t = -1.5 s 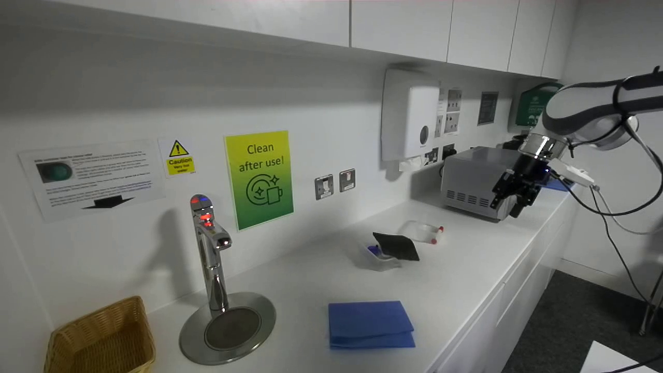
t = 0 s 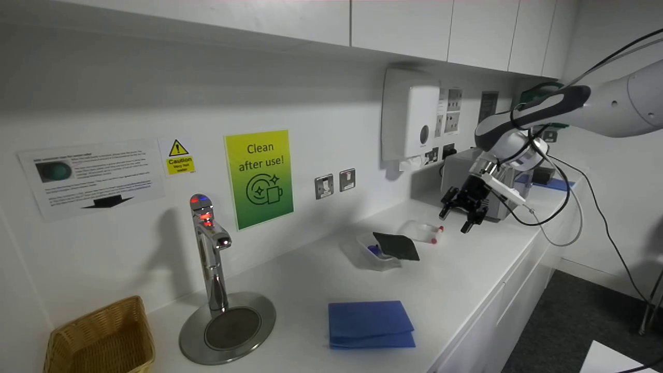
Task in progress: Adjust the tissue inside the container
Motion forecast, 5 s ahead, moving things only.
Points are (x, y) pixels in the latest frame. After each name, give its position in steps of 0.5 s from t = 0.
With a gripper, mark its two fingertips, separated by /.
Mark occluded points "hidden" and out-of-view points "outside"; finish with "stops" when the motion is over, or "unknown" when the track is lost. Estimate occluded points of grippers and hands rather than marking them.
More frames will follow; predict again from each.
gripper: (462, 233)/(442, 221) (462, 234)/(441, 222) (441, 236)/(422, 222) (427, 238)/(408, 223) (420, 239)/(401, 223) (415, 237)/(403, 226) (419, 239)/(400, 224) (418, 244)/(399, 228) (417, 245)/(398, 229) (412, 244)/(399, 233) (406, 240)/(404, 238)

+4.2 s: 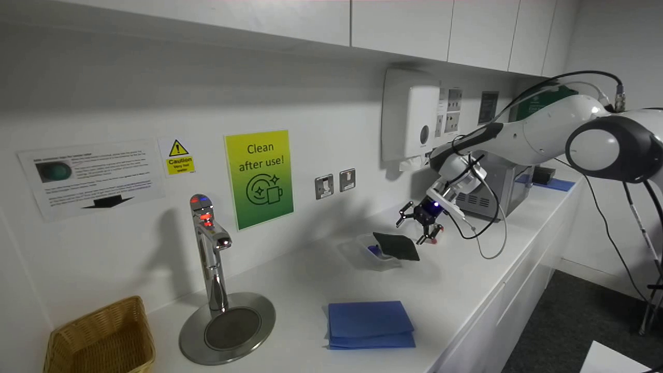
dark green scouring pad: (397, 247) (396, 246) (395, 245) (394, 241) (389, 227) (394, 231) (398, 233) (397, 235) (393, 235) (392, 230) (393, 226)
gripper: (417, 245)/(398, 229) (409, 243)/(401, 235) (405, 238)/(404, 238) (401, 230)/(401, 229) (396, 214)/(396, 213) (401, 217)/(400, 217) (404, 219)/(403, 219) (404, 222)/(403, 222) (400, 221)/(399, 220) (396, 214)/(395, 214) (398, 210)/(397, 210)

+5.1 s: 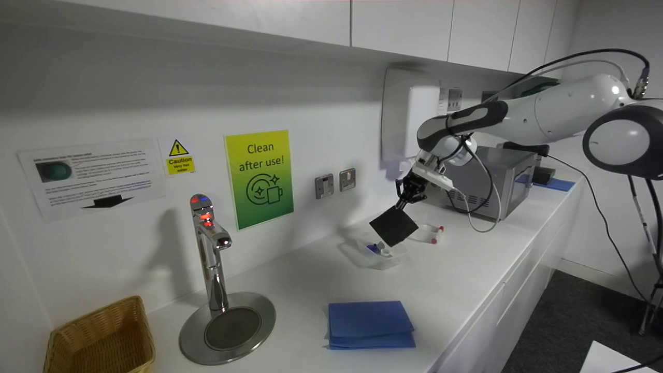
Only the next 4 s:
dark green scouring pad: (394, 226) (396, 234) (397, 241) stops
gripper: (398, 210)/(398, 210) (400, 217)/(399, 217) (401, 225)/(401, 224) (404, 229)/(403, 228) (407, 234)/(406, 233) (414, 234)/(400, 229) (420, 227)/(397, 220) (427, 215)/(404, 207) (460, 212)/(435, 213)

